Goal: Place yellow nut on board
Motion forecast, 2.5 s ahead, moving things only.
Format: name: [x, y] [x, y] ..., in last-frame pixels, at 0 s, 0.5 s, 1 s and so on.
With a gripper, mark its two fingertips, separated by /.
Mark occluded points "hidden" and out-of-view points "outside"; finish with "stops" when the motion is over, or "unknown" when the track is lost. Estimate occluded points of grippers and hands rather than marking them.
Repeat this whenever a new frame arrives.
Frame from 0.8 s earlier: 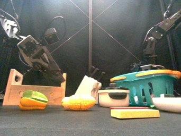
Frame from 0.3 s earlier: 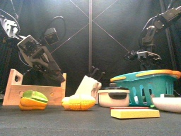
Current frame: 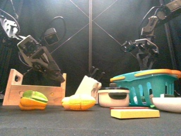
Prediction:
yellow-orange toy nut: hidden [134, 66] [122, 60] [121, 81] [115, 106] [113, 108]
left gripper: [63, 82]/[61, 81] [62, 81]/[60, 81] [58, 79]/[56, 79] [52, 76]/[50, 76] stops
right gripper: [142, 77]/[145, 78] [133, 66]/[136, 66] [121, 60]/[124, 60] [121, 82]/[123, 81] [116, 108]/[117, 106] [114, 109]/[115, 107]

